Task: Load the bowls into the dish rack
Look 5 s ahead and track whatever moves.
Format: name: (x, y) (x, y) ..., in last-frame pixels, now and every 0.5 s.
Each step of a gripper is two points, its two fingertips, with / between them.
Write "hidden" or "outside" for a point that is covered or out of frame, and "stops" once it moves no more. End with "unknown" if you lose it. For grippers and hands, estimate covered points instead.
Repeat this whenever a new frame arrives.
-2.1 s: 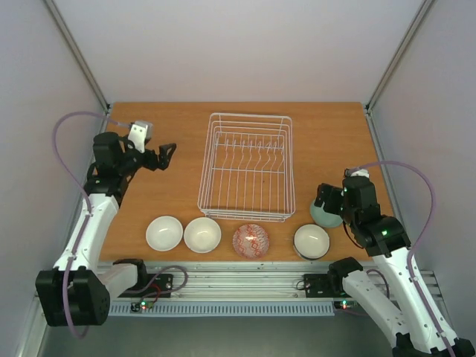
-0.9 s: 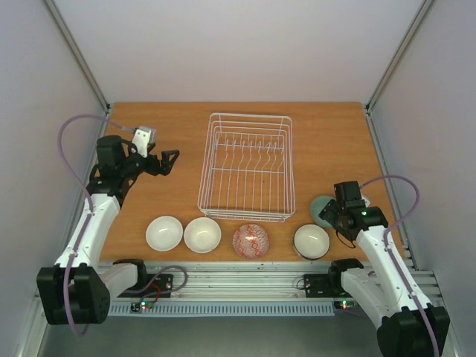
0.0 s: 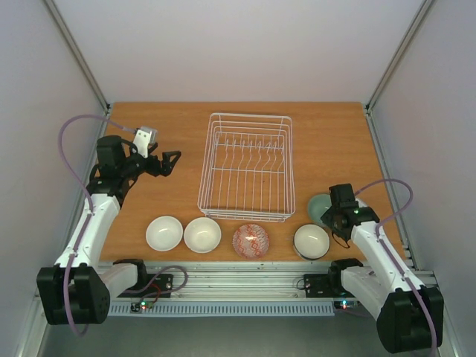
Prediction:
pale green bowl: (324, 210) (324, 205) (323, 169) (282, 153) (246, 162) (242, 161) (236, 165) (235, 163) (240, 161) (231, 155) (227, 162)
robot's left gripper: (157, 144)/(179, 153) (158, 144)/(180, 153) (159, 144)/(181, 154) (167, 149)/(186, 159) (205, 150)/(221, 160) (223, 161)/(235, 170) (226, 162)/(237, 170) (217, 155)/(232, 172) (204, 144)/(216, 155) (214, 156)/(220, 162) (214, 152)/(220, 161)
robot's right gripper: (330, 222)/(334, 223) (336, 213)/(338, 213) (338, 165)/(340, 165) (297, 153)/(299, 153) (260, 162)/(262, 161) (257, 161)/(258, 160) (248, 165)/(250, 165) (255, 163)/(256, 163) (244, 164)/(245, 164) (240, 160)/(240, 159) (234, 169)/(234, 168)

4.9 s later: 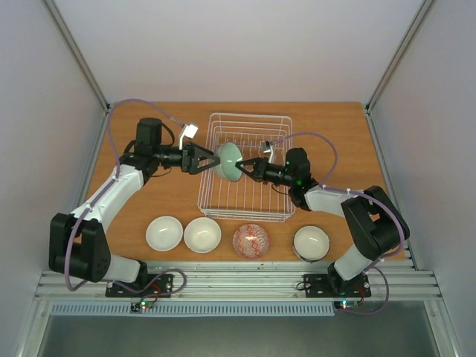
pale green bowl: (228, 161) (225, 165) (227, 169) (228, 172) (229, 173) (228, 171) (228, 169) (228, 169) (228, 165) (233, 145) (235, 127)
robot's left gripper: (214, 154)/(220, 161) (217, 156)/(223, 164) (216, 162)/(223, 172) (210, 167)/(221, 176) (216, 175)/(222, 178) (216, 173)/(220, 176) (216, 171)/(219, 173) (216, 171)/(220, 173) (214, 172)/(220, 175) (223, 149)/(235, 157) (228, 137)/(243, 148)
robot's right gripper: (235, 168)/(235, 167) (233, 171)/(233, 170) (234, 173)/(235, 172) (238, 174)/(239, 173) (238, 175)/(239, 175) (237, 173)/(238, 172) (236, 173)/(236, 172) (235, 173)/(237, 171) (232, 177)/(240, 166) (259, 172)/(281, 160) (275, 193)/(299, 182)

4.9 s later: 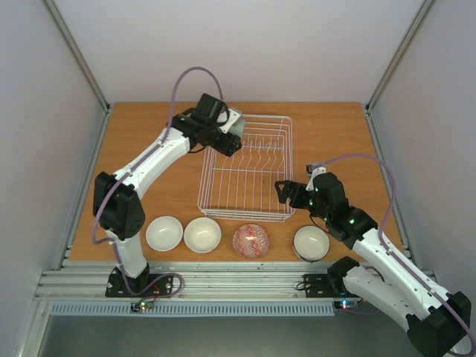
pale green bowl: (232, 126) (251, 129) (256, 132) (245, 134) (235, 134) hidden hidden (231, 152) stops
robot's left gripper: (224, 135)/(240, 146) (245, 134)/(260, 147) (250, 142)/(265, 155) (230, 137)/(246, 149) (221, 138)/(237, 150) (216, 138)/(232, 150) (218, 142)/(234, 153) (224, 145)/(245, 159) (224, 139)/(245, 155) (221, 131)/(243, 146) (224, 136)/(245, 151)
robot's right gripper: (273, 192)/(297, 181) (283, 202)/(308, 192) (288, 213)/(313, 203) (289, 217)/(314, 209) (288, 219)/(313, 211) (287, 219)/(311, 211) (286, 219)/(311, 211) (286, 217)/(311, 208) (287, 214)/(309, 204) (263, 248)/(277, 234) (261, 239)/(262, 238)

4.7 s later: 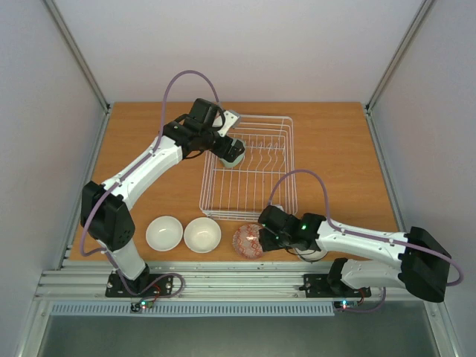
red and blue patterned bowl: (251, 241) (252, 237) (258, 225) (267, 198) (267, 182) (266, 176) (267, 175) (267, 174) (262, 164) (254, 144) (253, 135)
robot's left gripper: (222, 135)/(244, 150) (225, 137)/(246, 151) (231, 143)/(249, 158) (242, 148)/(250, 158) (248, 151)/(250, 158) (254, 161)/(259, 169) (256, 165)/(259, 172) (256, 167)/(259, 172) (251, 167)/(258, 172) (246, 137)/(260, 145) (244, 135)/(259, 144)
robot's right gripper: (260, 246)/(270, 236) (262, 237)/(263, 236) (270, 219)/(271, 219) (282, 196)/(282, 196) (276, 179)/(277, 178) (275, 175)/(275, 175) (279, 173)/(279, 173) (277, 173)/(278, 173) (271, 177)/(287, 165) (276, 184)/(293, 172) (279, 189)/(296, 178)

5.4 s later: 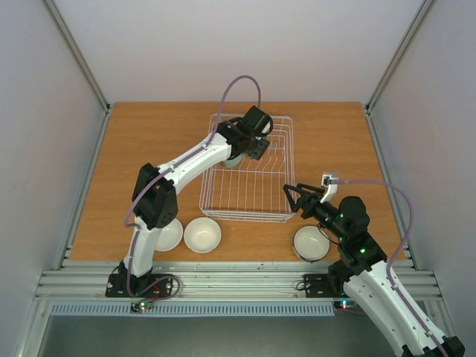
robot's left gripper: (246, 137)/(261, 146) (250, 135)/(265, 145) (254, 137)/(268, 148) (258, 140)/(272, 150) (259, 141)/(273, 152) (260, 143)/(273, 154) (258, 152)/(276, 170) (261, 142)/(279, 163) (217, 131)/(239, 144) (205, 143)/(225, 155) (192, 141)/(213, 151)
robot's right gripper: (280, 193)/(296, 181) (282, 195)/(298, 183) (283, 197)/(299, 184) (284, 198)/(300, 185) (284, 198)/(300, 186) (285, 200)/(301, 187) (286, 201)/(302, 189) (286, 199)/(302, 187) (273, 207)/(287, 196) (243, 249)/(253, 234) (210, 244)/(220, 229)

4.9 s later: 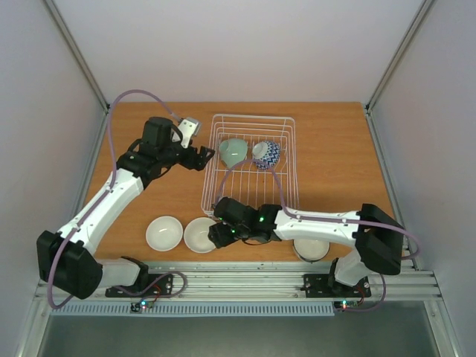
cream white bowl: (202, 235) (203, 238) (209, 236) (225, 217) (241, 198) (246, 184) stops
robot's left gripper: (192, 141)/(214, 151) (192, 142)/(214, 152) (189, 141)/(212, 152) (202, 148)/(221, 161) (217, 158)/(226, 172) (218, 162)/(229, 172) (223, 162)/(233, 172) (227, 169)/(236, 179) (228, 173)/(238, 182) (229, 175)/(240, 183) (235, 178)/(243, 184)
robot's right gripper: (211, 243)/(221, 229) (215, 241)/(218, 236) (226, 234)/(226, 234) (249, 203)/(250, 202) (268, 190)/(269, 189) (256, 183)/(256, 182) stops

